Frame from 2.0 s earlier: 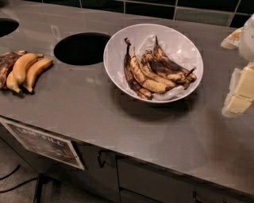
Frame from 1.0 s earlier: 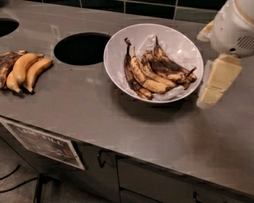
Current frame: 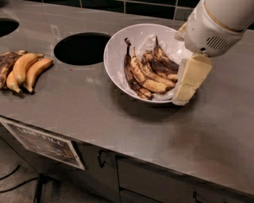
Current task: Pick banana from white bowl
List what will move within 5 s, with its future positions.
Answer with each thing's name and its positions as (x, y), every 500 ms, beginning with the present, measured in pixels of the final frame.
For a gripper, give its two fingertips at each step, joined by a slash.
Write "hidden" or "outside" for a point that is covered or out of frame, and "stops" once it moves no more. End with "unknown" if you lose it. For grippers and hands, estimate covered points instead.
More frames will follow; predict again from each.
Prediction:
robot gripper with yellow fingers: (178, 103)/(176, 37) (153, 98)/(159, 37) (144, 96)/(153, 37) (136, 93)/(151, 40) (132, 92)/(149, 41) (128, 91)/(148, 42) (119, 86)/(143, 40) (115, 83)/(137, 40) (116, 79)/(135, 42) (127, 79)/(146, 44) (134, 79)/(150, 45)

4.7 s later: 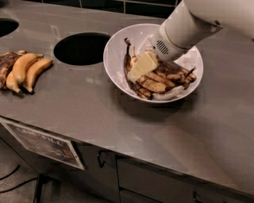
robot gripper with yellow fingers: (131, 79)/(150, 44) (136, 78)/(151, 46) (136, 78)/(148, 47) (133, 77)/(145, 48) (131, 77)/(143, 48) (129, 77)/(142, 49) (128, 78)/(141, 51) (127, 79)/(141, 53) (128, 78)/(141, 55) (131, 76)/(141, 59) (134, 75)/(142, 62)

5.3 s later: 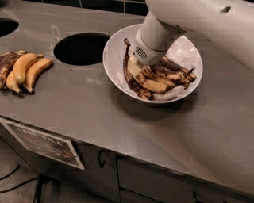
robot gripper with yellow fingers: (134, 75)/(142, 63) (136, 71)/(142, 62) (142, 64)/(145, 59) (145, 56)/(148, 52) (144, 56)/(148, 52) (144, 57)/(147, 52) (132, 65)/(148, 47) (123, 72)/(149, 41) (123, 73)/(147, 43) (127, 69)/(144, 48) (130, 67)/(142, 52)

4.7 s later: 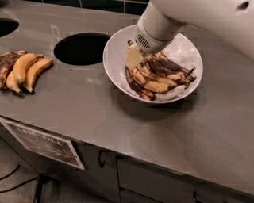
robot gripper with yellow fingers: (129, 68)/(143, 50) (131, 67)/(142, 53) (133, 66)/(141, 56) (130, 68)/(139, 57) (127, 69)/(138, 58) (127, 71)/(138, 58) (127, 72)/(139, 59) (128, 73)/(139, 61) (129, 74)/(140, 61) (124, 78)/(142, 58) (127, 76)/(140, 62)

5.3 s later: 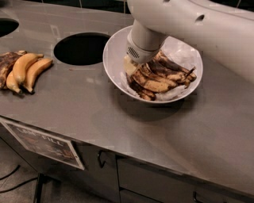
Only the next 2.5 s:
yellow banana with brown spots: (145, 78) (145, 78) (145, 78) (146, 78) (148, 78) (152, 79)
robot gripper with yellow fingers: (129, 75)/(139, 65) (130, 75)/(138, 65) (130, 75)/(138, 65) (130, 75)/(138, 65) (131, 72)/(140, 62) (134, 67)/(142, 58)

